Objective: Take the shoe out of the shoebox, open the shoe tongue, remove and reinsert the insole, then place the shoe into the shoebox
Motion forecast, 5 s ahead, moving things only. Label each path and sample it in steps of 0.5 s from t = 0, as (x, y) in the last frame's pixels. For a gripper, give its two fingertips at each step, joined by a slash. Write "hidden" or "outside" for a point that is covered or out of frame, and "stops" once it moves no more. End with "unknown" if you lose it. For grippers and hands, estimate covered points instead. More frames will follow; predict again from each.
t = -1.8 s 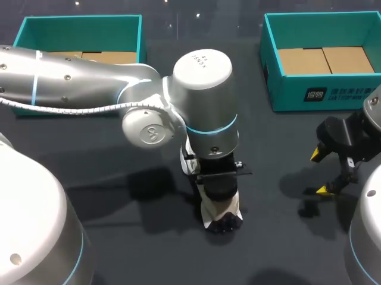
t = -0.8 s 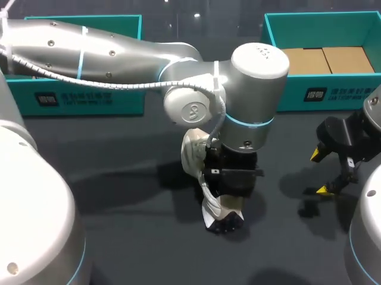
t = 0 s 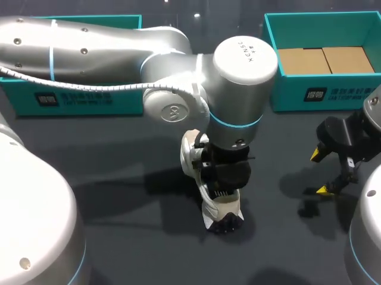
robot's left gripper: (219, 182)/(219, 182) (218, 181)/(207, 185) (226, 174)/(196, 185) (227, 169)/(196, 179) (224, 155)/(193, 165) (222, 138)/(192, 148) (206, 139)/(198, 141) (211, 165)/(205, 167) (221, 169)/(213, 171) (221, 177)/(211, 180) (222, 171)/(202, 179)

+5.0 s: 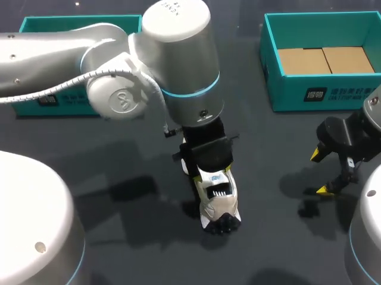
white and beige sneaker: (211, 182) (211, 182) (211, 182) (211, 182) (211, 182) (211, 182) (211, 182) (211, 182) (207, 180) (207, 166) (202, 130)
robot's left gripper: (222, 171)/(202, 179) (229, 164)/(196, 180) (220, 173)/(198, 201) (219, 175)/(214, 205) (216, 183)/(227, 213) (221, 192)/(233, 222) (224, 206)/(237, 235) (221, 211)/(231, 234) (221, 219)/(223, 225) (221, 209)/(222, 215) (209, 167)/(209, 172)

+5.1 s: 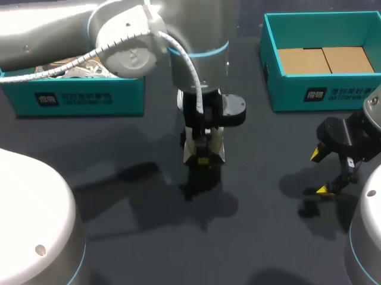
white and beige sneaker: (201, 122) (190, 92) (159, 59) (113, 31) (89, 20) (65, 9) (45, 1) (37, 0) (36, 0) (41, 3) (50, 7)
robot's left gripper: (204, 157)/(204, 162) (196, 129)/(196, 134) (157, 87)/(157, 92) (96, 50)/(95, 54) (65, 40)/(64, 44) (35, 15)/(33, 18) (31, 11)/(29, 14) (11, 6)/(8, 9) outside outside outside

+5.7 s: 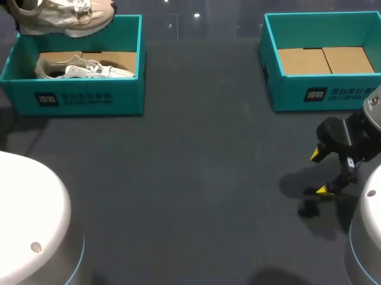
white and beige sneaker: (63, 13) (70, 22) (75, 30) (79, 37) (81, 40) (87, 46) (89, 51) stops
robot's left gripper: (15, 11)/(9, 10) (27, 23)/(21, 22) (31, 29)/(26, 28) (35, 37)/(30, 36) (39, 42)/(33, 42) (46, 46)/(41, 45) (47, 52)/(42, 51) (52, 52)/(42, 50) (58, 36)/(34, 34) (54, 25)/(25, 24) (46, 40)/(16, 38)

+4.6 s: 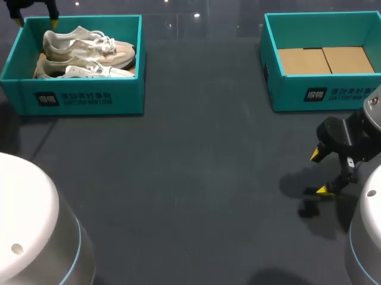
white sneaker with black logo: (84, 76) (84, 76) (84, 76) (84, 76) (84, 76) (84, 76) (84, 76) (84, 75) (79, 68) (71, 53) (65, 37)
robot's left gripper: (52, 27)/(23, 25) (45, 42)/(14, 40) (44, 52)/(14, 51) (47, 65)/(18, 64) (50, 70)/(24, 69) (54, 78)/(32, 77) (52, 83)/(36, 82) (44, 83)/(37, 82) (37, 76)/(31, 76) (26, 56)/(20, 56) (12, 35)/(6, 35)

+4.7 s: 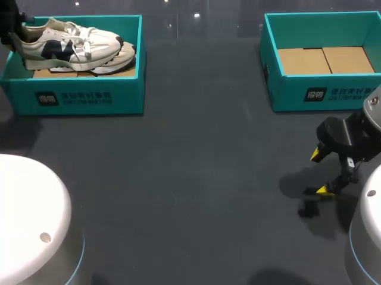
white sneaker with black logo: (68, 46) (63, 31) (65, 26) (89, 46) (112, 66) (134, 90) (167, 123) (181, 135) (209, 157) (218, 162) (221, 172)
robot's left gripper: (20, 50)/(14, 50) (9, 30)/(2, 30) (10, 28)/(3, 28) (28, 39)/(20, 39) (45, 59)/(36, 58) (76, 90)/(68, 89) (104, 111)/(97, 110) (119, 130)/(111, 129) (149, 155)/(143, 155) (160, 161)/(154, 160) (168, 174)/(162, 173)

